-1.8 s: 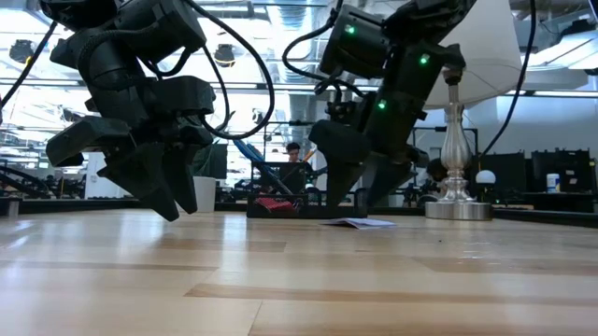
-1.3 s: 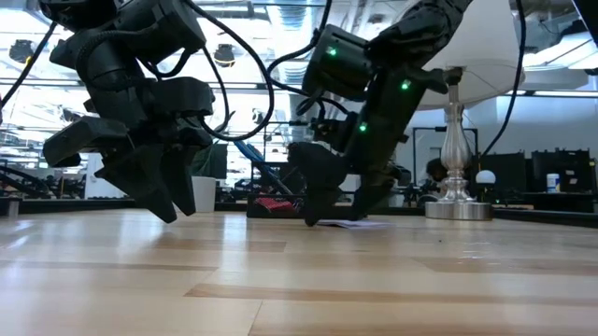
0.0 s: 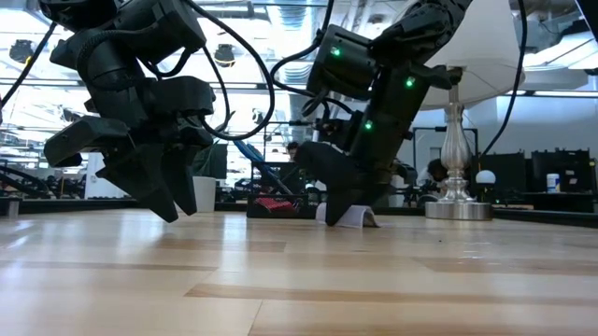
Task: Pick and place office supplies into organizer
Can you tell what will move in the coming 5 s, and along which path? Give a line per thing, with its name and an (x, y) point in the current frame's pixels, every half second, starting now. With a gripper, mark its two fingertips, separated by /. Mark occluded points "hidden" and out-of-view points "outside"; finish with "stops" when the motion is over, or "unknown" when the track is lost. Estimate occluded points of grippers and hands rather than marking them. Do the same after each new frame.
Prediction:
light purple sticky notes: (348, 216) (351, 213) (352, 188) (337, 168) (336, 167) (334, 166) (334, 178) (335, 193) (336, 208) stops
robot's left gripper: (193, 214)/(176, 220) (193, 214)/(176, 220) (193, 214)/(175, 220) (193, 214)/(175, 220) (193, 214)/(175, 220) (193, 214)/(175, 220) (193, 214)/(175, 220) (193, 214)/(175, 220) (191, 214)/(174, 220) (206, 201)/(195, 208) (196, 65)/(186, 54)
robot's right gripper: (340, 241)/(357, 238) (348, 232)/(350, 232) (345, 197)/(345, 197) (332, 175)/(333, 175) (329, 174)/(329, 174) (327, 174)/(331, 174) (323, 174)/(334, 173) (317, 174)/(337, 172) (324, 181)/(342, 179) (327, 108)/(343, 103) (356, 22)/(361, 37)

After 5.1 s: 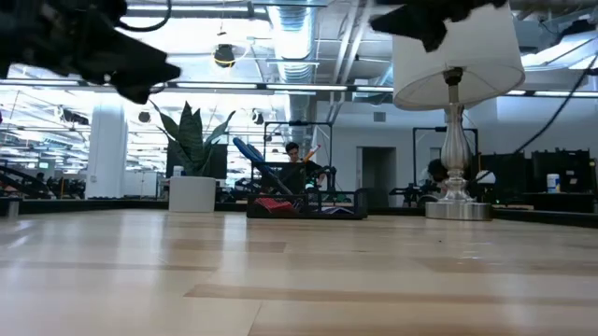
robot's left gripper: (182, 69)/(169, 57) (165, 73)/(149, 58) (169, 71)/(156, 57) (168, 73)/(156, 59) (166, 90)/(153, 78) (158, 118)/(144, 111) (134, 173)/(116, 174) (132, 50)/(112, 35) (132, 57)/(112, 44) stops
robot's right gripper: (371, 6)/(368, 28) (447, 75)/(433, 96) (473, 39)/(448, 61) (520, 26)/(489, 50) (503, 61)/(480, 77) (499, 63)/(478, 80) stops

